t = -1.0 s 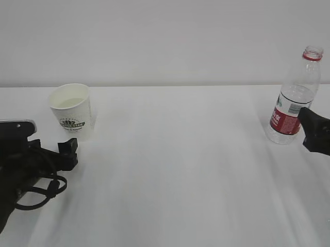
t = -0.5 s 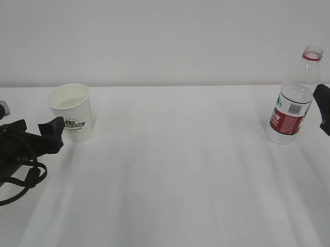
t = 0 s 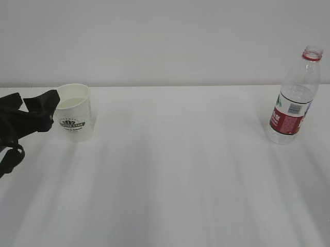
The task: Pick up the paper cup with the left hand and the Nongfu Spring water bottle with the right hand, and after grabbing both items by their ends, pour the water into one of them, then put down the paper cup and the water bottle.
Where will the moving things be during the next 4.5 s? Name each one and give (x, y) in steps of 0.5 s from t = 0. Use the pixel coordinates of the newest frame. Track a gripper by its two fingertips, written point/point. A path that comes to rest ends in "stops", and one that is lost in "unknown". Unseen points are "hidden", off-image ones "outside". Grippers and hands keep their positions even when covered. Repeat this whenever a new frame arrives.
robot's left gripper: (21, 91)/(53, 88) (15, 90)/(45, 85) outside/(30, 77) outside outside outside outside outside outside outside

